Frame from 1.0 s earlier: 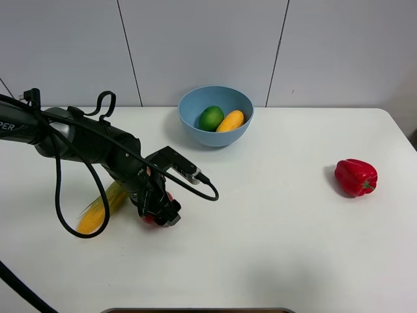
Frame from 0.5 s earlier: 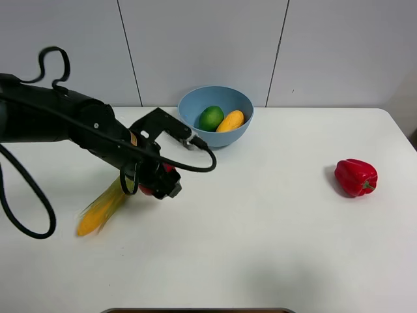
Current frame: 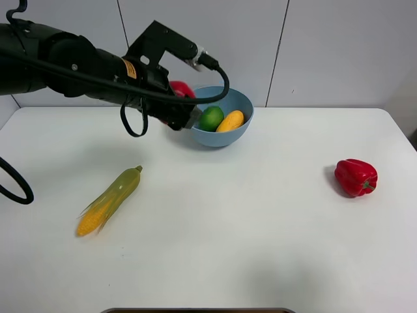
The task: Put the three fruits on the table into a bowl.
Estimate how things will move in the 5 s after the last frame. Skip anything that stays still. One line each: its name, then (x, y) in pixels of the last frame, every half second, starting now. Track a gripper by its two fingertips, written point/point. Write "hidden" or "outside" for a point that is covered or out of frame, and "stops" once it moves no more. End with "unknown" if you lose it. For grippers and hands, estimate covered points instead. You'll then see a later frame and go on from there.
red apple: (176, 102) (182, 76) (194, 67) (197, 85) (196, 102) (196, 106) (196, 110) stops
black robot gripper: (195, 121)/(166, 96) (199, 97)/(174, 71) (209, 90)/(187, 63) (211, 105)/(191, 80) (211, 121)/(190, 97) (212, 120)/(189, 97) (212, 120)/(188, 98) (201, 107)/(178, 90) (169, 73)/(151, 67) (108, 42)/(91, 41) (59, 34)/(39, 29)

